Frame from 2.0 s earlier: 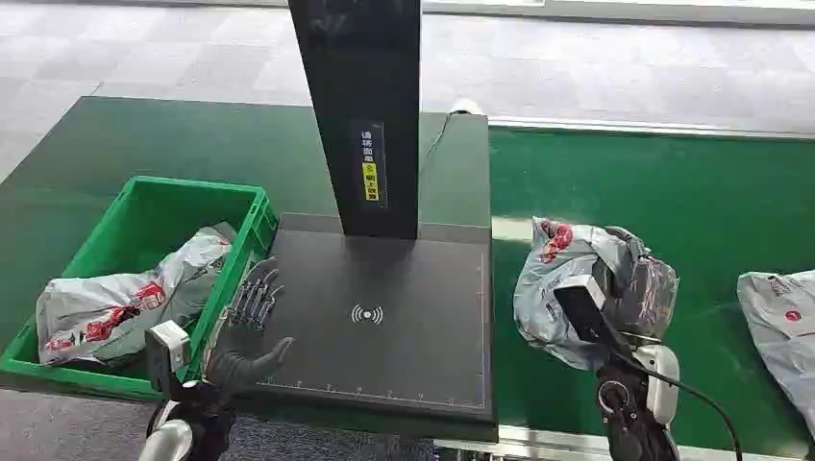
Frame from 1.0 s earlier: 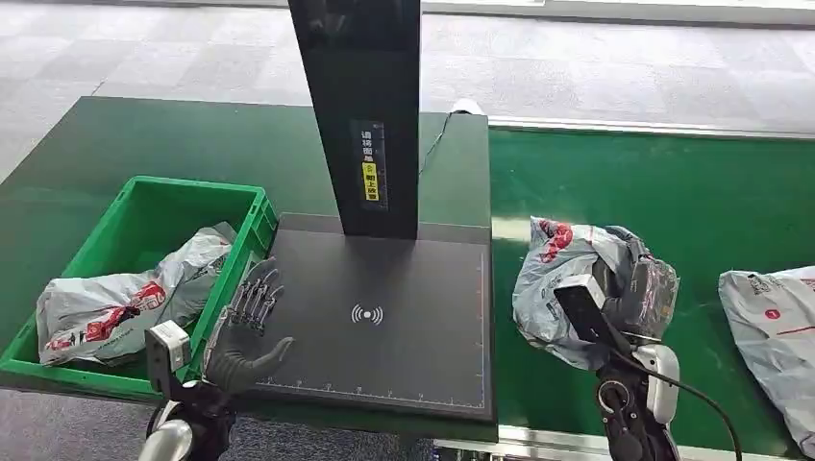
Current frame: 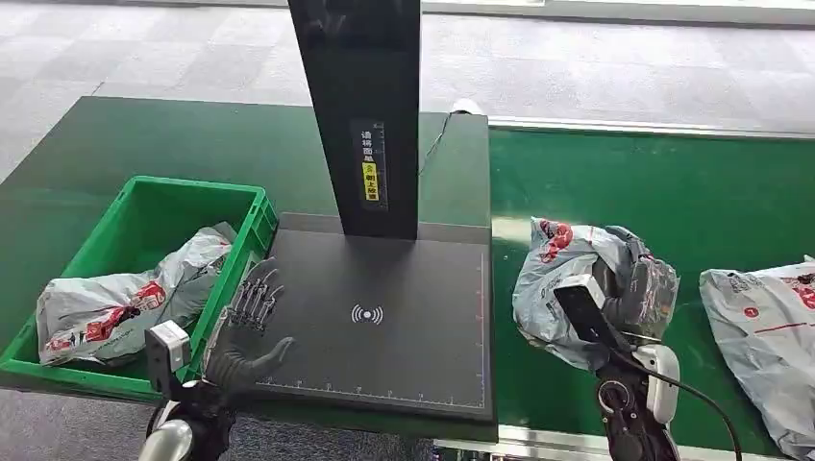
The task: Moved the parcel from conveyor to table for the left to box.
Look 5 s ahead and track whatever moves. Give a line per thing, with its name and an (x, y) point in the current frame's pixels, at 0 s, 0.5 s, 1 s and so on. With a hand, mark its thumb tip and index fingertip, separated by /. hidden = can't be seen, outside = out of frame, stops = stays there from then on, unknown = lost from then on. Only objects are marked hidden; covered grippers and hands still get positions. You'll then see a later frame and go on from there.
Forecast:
crumpled gray parcel bag with red print: (581, 293) (581, 293) (581, 293) (523, 294) (488, 312) (458, 335) (439, 344) (420, 354) (435, 355) (449, 356) (461, 357)
large gray parcel bag with cartoon print: (784, 357) (779, 357) (772, 357) (760, 356) (751, 355) (742, 355) (734, 355) (726, 354) (719, 354) (712, 355) (705, 355)
left robot hand: (290, 340)/(273, 260) (290, 340)/(273, 260) (290, 340)/(273, 260) (292, 328)/(276, 248) (294, 327)/(278, 247) (295, 329)/(280, 248) (302, 326)/(288, 247) (309, 323)/(297, 246) (344, 341)/(341, 283) (378, 358)/(386, 319) (401, 373)/(417, 351)
right robot hand: (599, 260)/(610, 229) (599, 260)/(610, 229) (599, 260)/(610, 229) (547, 266)/(548, 233) (499, 289)/(493, 257) (453, 317)/(439, 285) (427, 340)/(415, 297) (400, 363)/(390, 309) (410, 344)/(411, 277) (421, 326)/(433, 245) (429, 313)/(451, 221)

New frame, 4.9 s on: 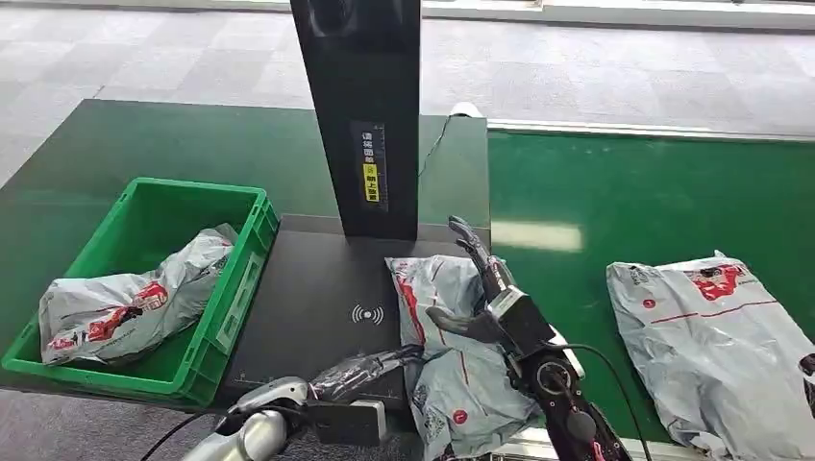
crumpled gray parcel bag with red print: (461, 357) (460, 359) (460, 359) (460, 359) (460, 359) (460, 359) (460, 359) (464, 362) (464, 364) (437, 356) (377, 333)
large gray parcel bag with cartoon print: (707, 355) (699, 354) (693, 353) (686, 353) (680, 351) (672, 350) (666, 350) (660, 349) (652, 349) (643, 348) (633, 347)
left robot hand: (405, 372)/(422, 349) (386, 379)/(397, 361) (361, 343)/(371, 342) (294, 297)/(305, 295) (257, 285)/(269, 279) (355, 320)/(312, 220) (407, 318)/(404, 250) (414, 330)/(420, 292) (414, 337)/(425, 315) (386, 326)/(396, 306) (320, 295)/(324, 273)
right robot hand: (429, 311)/(451, 219) (428, 320)/(451, 228) (431, 330)/(455, 236) (434, 337)/(458, 243) (434, 337)/(460, 243) (465, 295)/(513, 210) (511, 259)/(578, 187) (509, 248)/(576, 175) (509, 244)/(576, 171) (522, 263)/(596, 180) (555, 308)/(645, 199)

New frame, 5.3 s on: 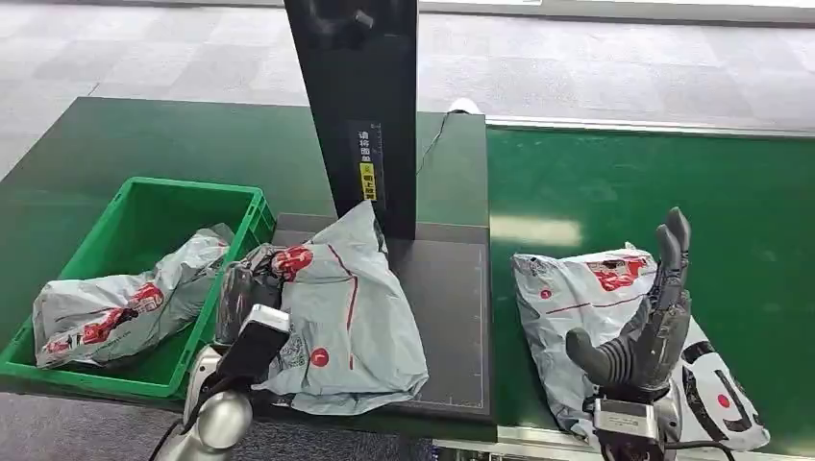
crumpled gray parcel bag with red print: (341, 320) (332, 304) (292, 273) (277, 270) (270, 269) (224, 262) (134, 248) (125, 251) (125, 251) (152, 255) (148, 259)
large gray parcel bag with cartoon print: (627, 346) (618, 346) (609, 345) (601, 345) (596, 346) (591, 346) stops
left robot hand: (280, 276)/(281, 253) (263, 265)/(264, 241) (221, 245)/(222, 221) (207, 245)/(206, 221) (200, 245)/(198, 222) (150, 248)/(146, 227) (57, 251)/(47, 232) (47, 253)/(36, 236) (47, 253)/(36, 236) (80, 237)/(20, 206) (127, 245)/(52, 191)
right robot hand: (574, 335)/(675, 210) (592, 388)/(660, 214) (609, 424)/(688, 226) (614, 429)/(697, 228) (617, 432)/(702, 229) (639, 440)/(715, 236) (665, 423)/(698, 237) (648, 409)/(678, 234) (643, 405)/(671, 233) (639, 398)/(666, 228) (633, 385)/(666, 224)

